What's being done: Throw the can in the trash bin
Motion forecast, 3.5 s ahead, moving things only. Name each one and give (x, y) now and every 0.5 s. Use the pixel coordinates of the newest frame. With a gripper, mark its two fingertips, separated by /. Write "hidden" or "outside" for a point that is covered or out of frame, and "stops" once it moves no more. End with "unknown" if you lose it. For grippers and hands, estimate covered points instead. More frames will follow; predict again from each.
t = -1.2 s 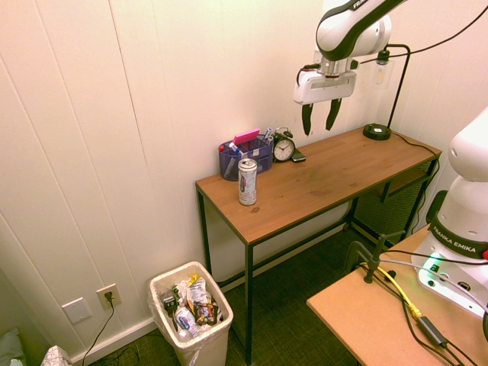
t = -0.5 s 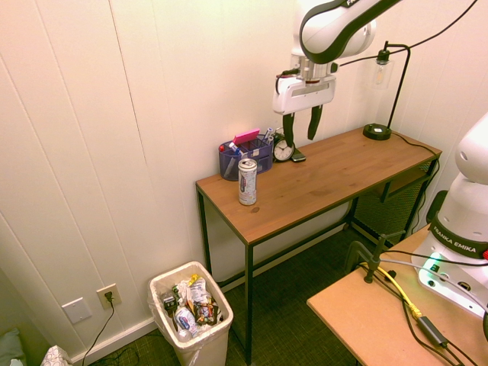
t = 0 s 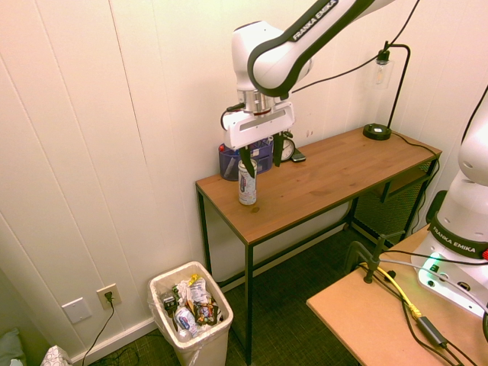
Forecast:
white patterned drink can: (248, 182) (248, 182) (248, 182) (248, 182) (247, 181) (217, 177) (185, 205) (209, 283)
robot gripper: (253, 178)/(278, 167) (242, 181)/(268, 173) (241, 179)/(264, 172) (240, 177)/(260, 170) (240, 175)/(258, 169) (211, 171)/(231, 164) (177, 201)/(199, 190) (164, 199)/(193, 186)

